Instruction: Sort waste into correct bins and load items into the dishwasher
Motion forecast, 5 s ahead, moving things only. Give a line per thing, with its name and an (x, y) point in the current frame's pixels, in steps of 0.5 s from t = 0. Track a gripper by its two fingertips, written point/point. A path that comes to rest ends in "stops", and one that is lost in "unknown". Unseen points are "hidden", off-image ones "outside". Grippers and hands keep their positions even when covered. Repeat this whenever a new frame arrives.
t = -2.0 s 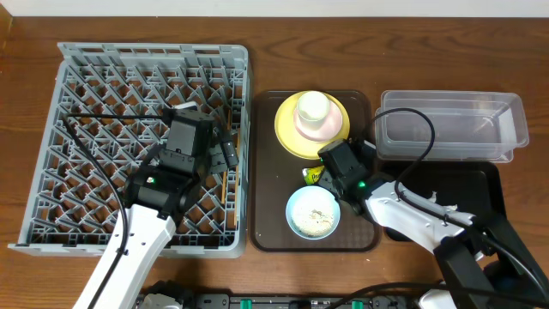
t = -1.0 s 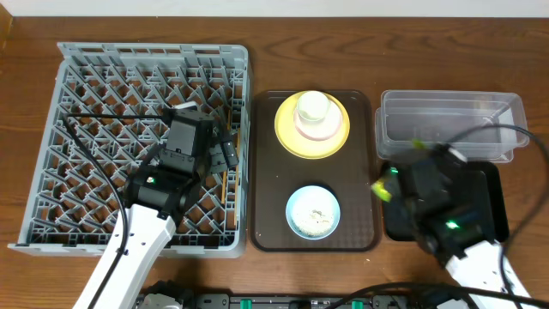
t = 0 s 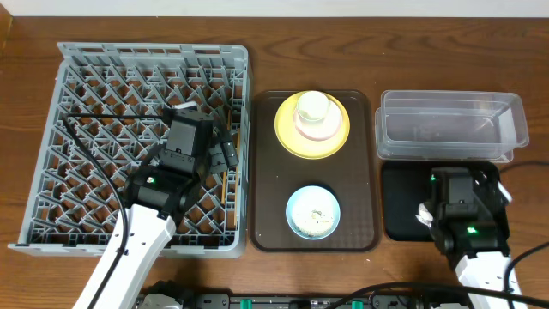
light blue bowl: (313, 212) (313, 212) (313, 212) (314, 212) (315, 210) (316, 209) (317, 209) (317, 209) (320, 212) (341, 199) (387, 161)
right gripper: (446, 211)/(470, 209) (395, 194)/(409, 178) (334, 206)/(344, 186) (294, 225)/(304, 209) (296, 226)/(306, 211) (298, 227)/(307, 214) (300, 227)/(308, 216) (301, 226)/(307, 219) (303, 227)/(308, 221) (324, 209)/(328, 203) (373, 165)/(376, 159)

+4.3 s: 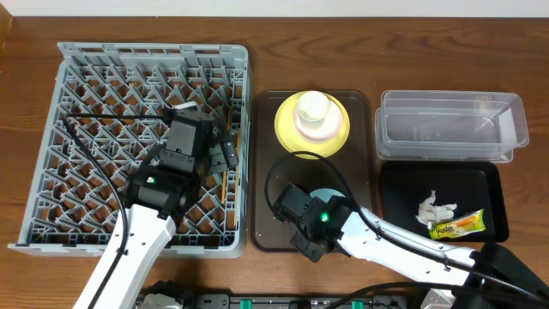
light blue bowl: (323, 214) (369, 176) (414, 138) (459, 100) (447, 102) (441, 104) (460, 102) (460, 100) (464, 92) (455, 64) (382, 36)
rice food scraps: hidden hidden hidden (463, 114) (454, 124) (446, 131) stops
right gripper: (305, 227)/(309, 221) (353, 183)/(357, 177) (402, 138)/(405, 132) (450, 93)/(453, 87) (447, 96)/(450, 91) (449, 99)/(452, 94) (469, 100)/(472, 95) (470, 97)/(473, 92) (476, 88)/(478, 83) (468, 59)/(470, 54) (394, 28)/(396, 22)

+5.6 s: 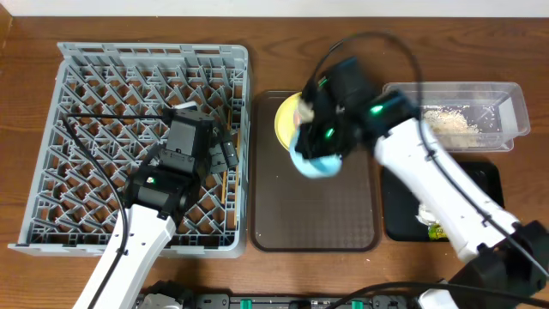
light blue bowl: (316, 152) (329, 187) (323, 198) stops
left gripper: (221, 137)/(226, 165) (221, 137)/(226, 165) (221, 137)/(226, 165) (221, 137)/(226, 165) (221, 137)/(226, 165) (221, 137)/(226, 165) (220, 136)/(226, 163) (229, 121)/(247, 134) (276, 114)/(298, 121) (317, 112)/(338, 124) (316, 112)/(336, 124)
right gripper: (298, 151)/(301, 144) (307, 196)/(311, 189) (303, 206)/(310, 195) (390, 178)/(397, 160) (445, 168)/(454, 146) (458, 168)/(469, 146) stops

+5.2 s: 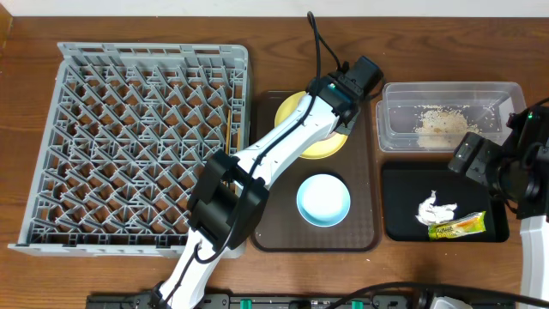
white cup: hidden (313, 108) (304, 104) (303, 102) hidden hidden (300, 105) hidden hidden hidden hidden
small pink dish: (318, 118) (317, 118) (298, 112) (298, 112) hidden hidden (298, 112) stops
left gripper: (316, 112)/(335, 124) (314, 113)/(333, 126) (311, 110)/(330, 123) (311, 107)/(329, 121) (308, 102)/(328, 116) (308, 105)/(329, 118) (308, 108)/(329, 122) (308, 109)/(324, 119) (307, 109)/(318, 117) (307, 110)/(314, 115) (302, 104)/(308, 109)

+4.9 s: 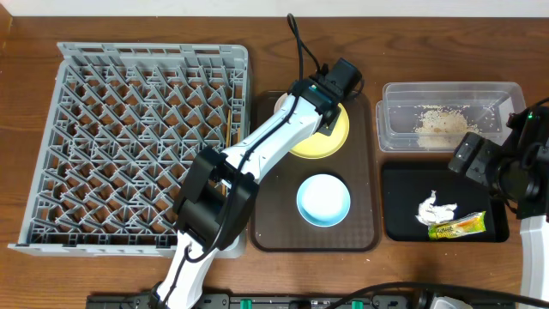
white cup: hidden hidden (241, 86) (229, 109) (211, 112) (205, 113) (201, 114) (204, 116) (203, 115) (199, 110) (199, 112)
left gripper: (307, 110)/(314, 115) (280, 81)/(286, 87) (237, 71)/(234, 78) (219, 93)/(217, 100) (203, 95)/(200, 103) (193, 90)/(188, 105) (179, 91)/(176, 109) (188, 110)/(208, 114) (192, 113)/(214, 117) (188, 108)/(210, 111) (187, 99)/(208, 102)

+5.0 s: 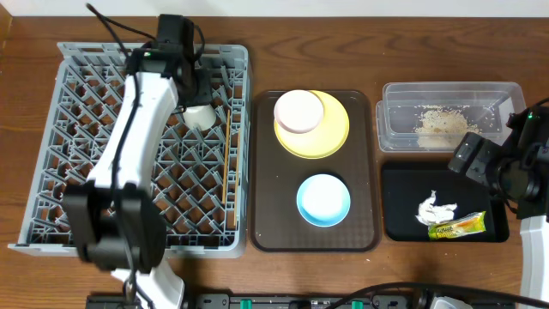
small pink dish: (298, 112) (298, 112) (298, 112) (298, 112) (298, 112) (298, 112) (298, 112) (298, 115) (297, 118) (298, 123) (300, 131)
left gripper: (187, 99)/(208, 102) (211, 101)/(232, 106) (221, 108)/(242, 112) (224, 115)/(244, 119) (226, 120)/(246, 124) (234, 118)/(254, 123) (259, 114)/(279, 122) (277, 119)/(294, 128) (294, 124)/(310, 135) (298, 128)/(314, 139) (282, 129)/(300, 141)

